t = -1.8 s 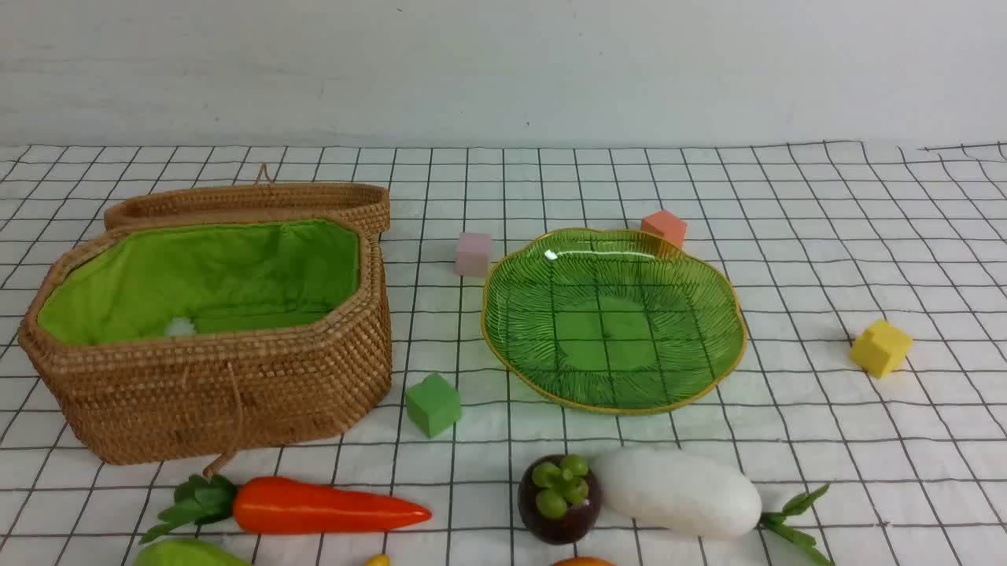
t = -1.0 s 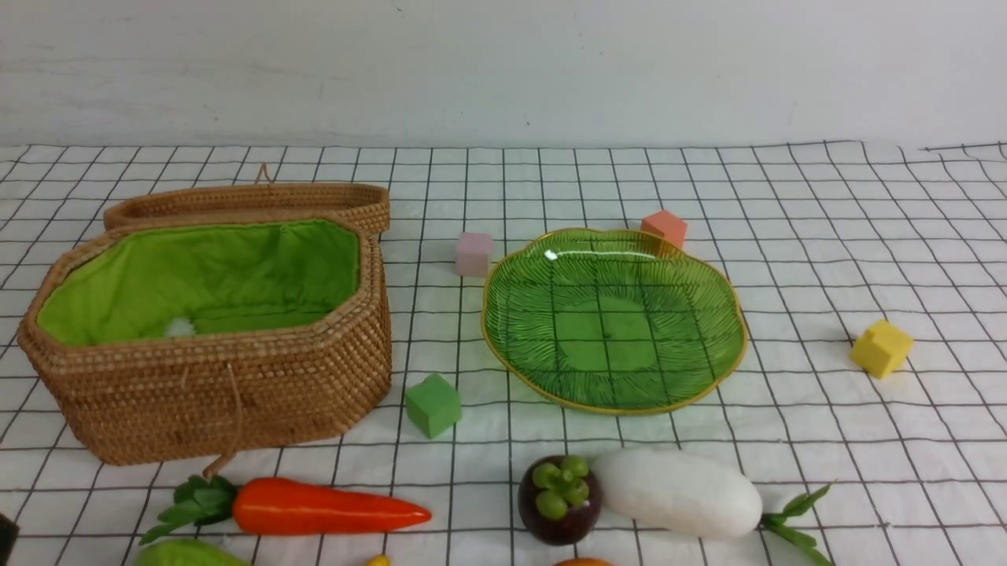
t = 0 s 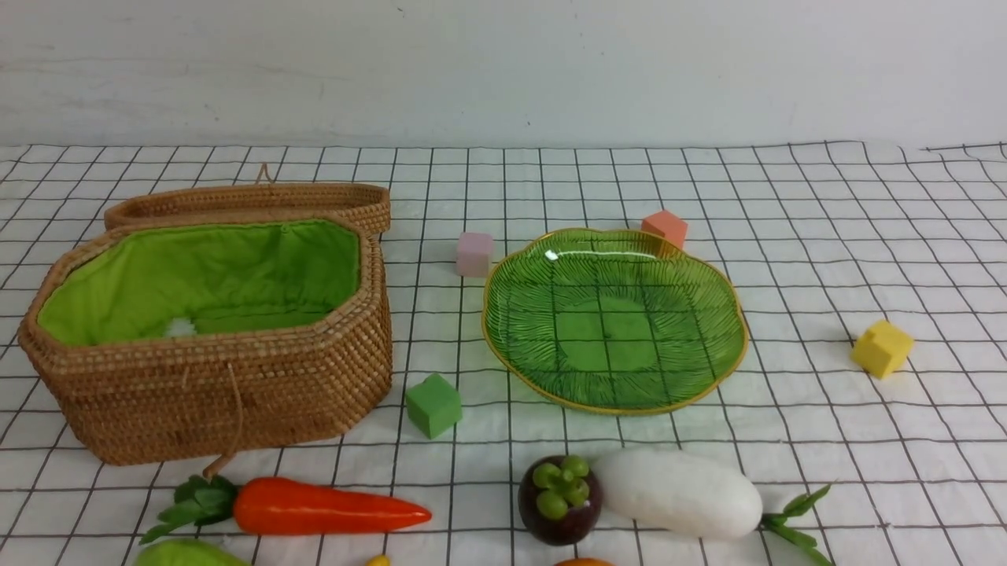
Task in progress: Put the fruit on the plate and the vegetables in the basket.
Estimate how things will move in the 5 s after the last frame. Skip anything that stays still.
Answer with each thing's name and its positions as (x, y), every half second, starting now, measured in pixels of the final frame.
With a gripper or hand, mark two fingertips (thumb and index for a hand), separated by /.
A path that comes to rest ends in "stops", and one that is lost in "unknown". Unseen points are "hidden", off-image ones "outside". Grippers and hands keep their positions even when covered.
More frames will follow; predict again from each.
green cucumber: (192, 560) (190, 561) (187, 562) (176, 553) (216, 322) (236, 284) (247, 321) (252, 321) (252, 321) hidden hidden
yellow banana: (378, 563) (378, 563) (378, 563) (378, 563) (378, 563) (378, 563) (378, 563) hidden hidden hidden (546, 279)
robot's left gripper: outside outside/(128, 563) outside/(228, 552) outside/(206, 538) (163, 198)/(211, 145) (189, 271)/(253, 215) (117, 317)/(210, 285) outside outside (434, 239)/(482, 234) (517, 230)/(553, 236)

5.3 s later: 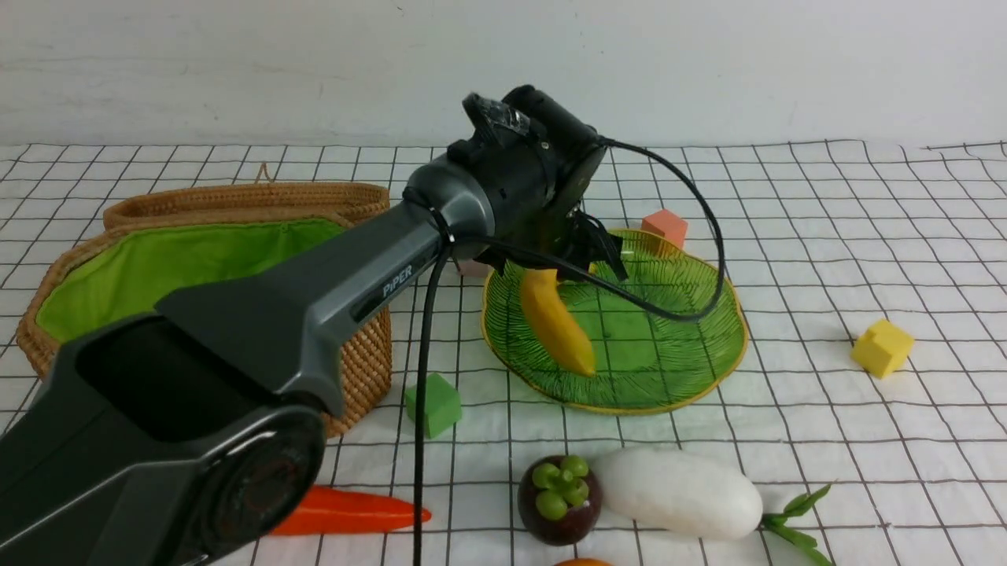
yellow banana: (555, 307) (584, 314) stops
orange carrot with leaves: (294, 508) (294, 508) (294, 508) (294, 508) (294, 509) (294, 510) (262, 442) (181, 268) (185, 313) (189, 329) (189, 329)
robot's left gripper: (509, 257)/(563, 267) (313, 117)/(405, 112) (195, 431)/(251, 356) (230, 533)/(275, 463) (291, 558)/(331, 491) (297, 551)/(323, 510) (284, 431)/(304, 379) (150, 263)/(169, 218) (186, 251)/(217, 195) (67, 318)/(74, 317) (58, 433)/(58, 433)

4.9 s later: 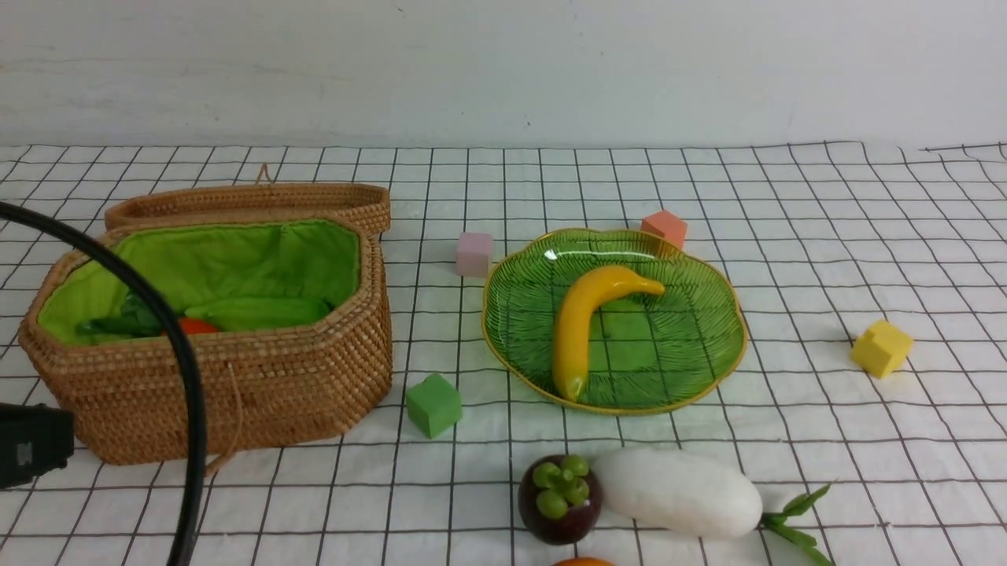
orange mango: (582, 564) (582, 564) (582, 564) (582, 564) (582, 564) (582, 564) (582, 564) (582, 564) (582, 564) (583, 564) (582, 537)
robot's left gripper: (55, 440)/(55, 440) (53, 426)/(53, 426) outside outside stops
robot's right gripper: outside outside outside outside outside outside outside outside outside (673, 529)/(729, 462) outside

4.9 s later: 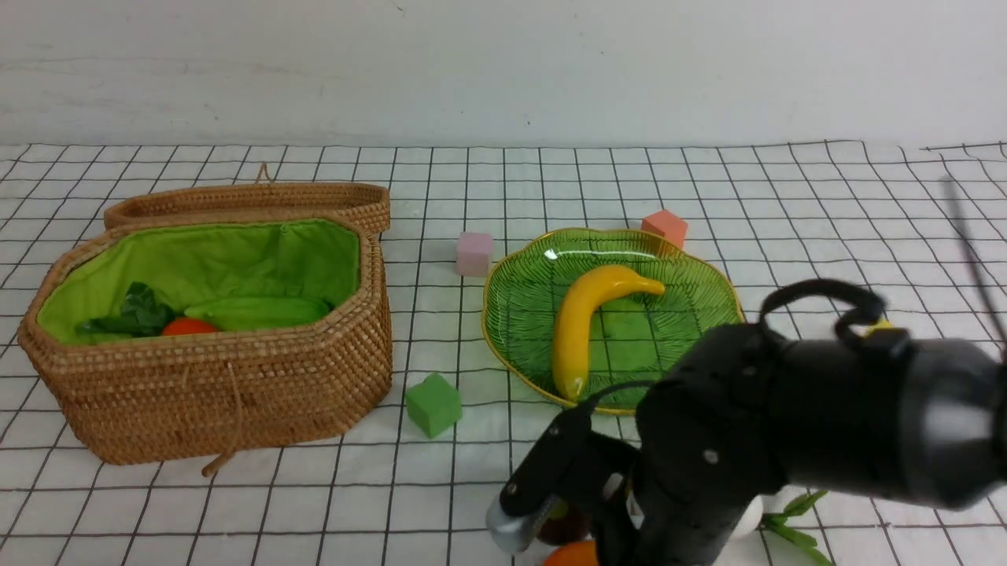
orange mango: (588, 563) (558, 434) (617, 334) (648, 325) (652, 335) (662, 331) (662, 334) (663, 334) (667, 327) stops
purple mangosteen: (560, 498) (560, 498) (560, 498) (560, 498) (560, 498) (558, 502) (559, 474) (602, 318) (631, 354) (622, 368) (622, 368)
white radish with leaves: (688, 495) (688, 495) (688, 495) (688, 495) (688, 495) (688, 495) (688, 495) (688, 495) (688, 495) (681, 491) (634, 461)
robot's right gripper: outside outside (596, 281)/(654, 271) (610, 338)/(674, 336) (562, 384)/(624, 361) (523, 502)/(586, 468) (514, 511)/(571, 479) (597, 312)/(656, 310) (597, 344)/(664, 345) (668, 369)/(733, 347) (659, 531)/(698, 486)

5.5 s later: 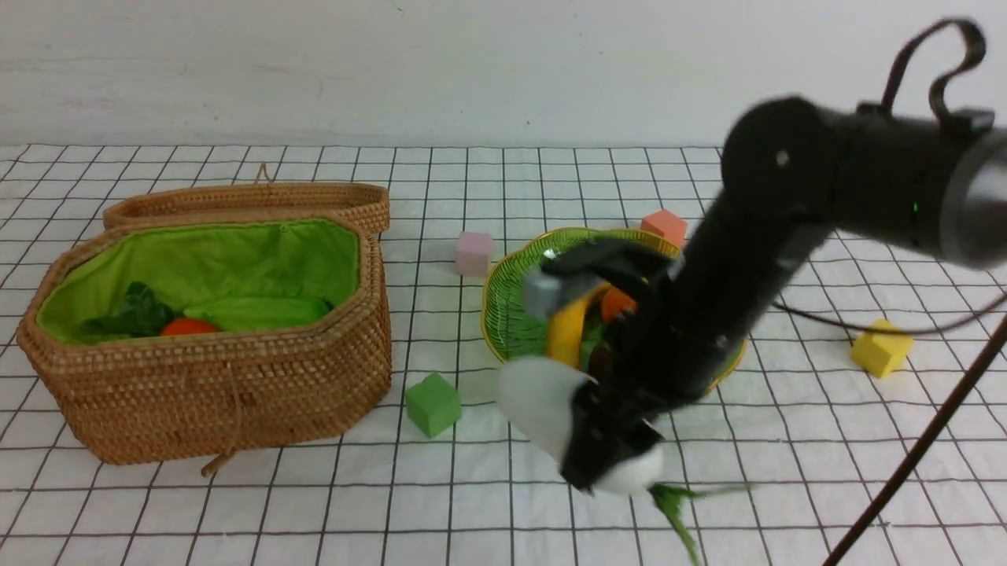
white radish with leaves: (587, 431) (451, 398) (314, 365) (178, 332) (154, 347) stops
robot's right gripper: (588, 493)/(622, 451) (211, 208)/(265, 171) (213, 269)/(275, 220) (605, 73)/(615, 65) (854, 399)/(854, 399) (971, 412)/(972, 412) outside outside outside outside outside

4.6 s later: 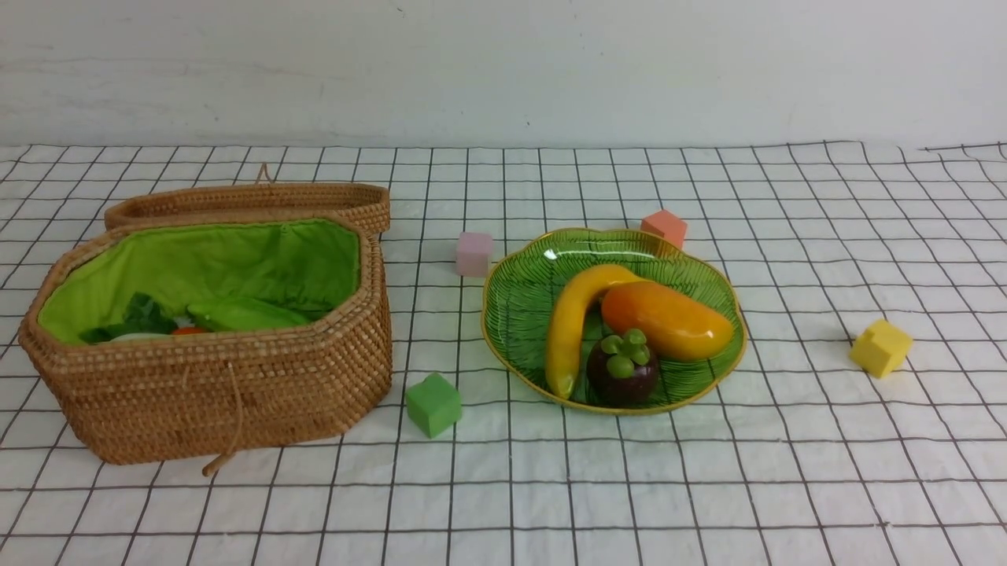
green cucumber: (252, 321) (252, 321) (252, 321) (252, 321) (256, 319) (263, 318) (256, 374) (292, 457) (359, 547) (373, 551) (368, 546)
orange carrot with leaves: (189, 333) (189, 333) (189, 333) (189, 333) (189, 333) (189, 333) (186, 330) (184, 329) (184, 329) (318, 362) (493, 561)
white radish with leaves: (154, 347) (154, 347) (154, 347) (154, 347) hidden hidden (189, 470) hidden hidden hidden hidden
human hand: outside outside outside outside (271, 324)/(280, 283) (284, 325)/(291, 284) (180, 459)/(255, 382) (145, 456)/(240, 388) (176, 340)/(245, 318) (182, 261)/(200, 203) outside

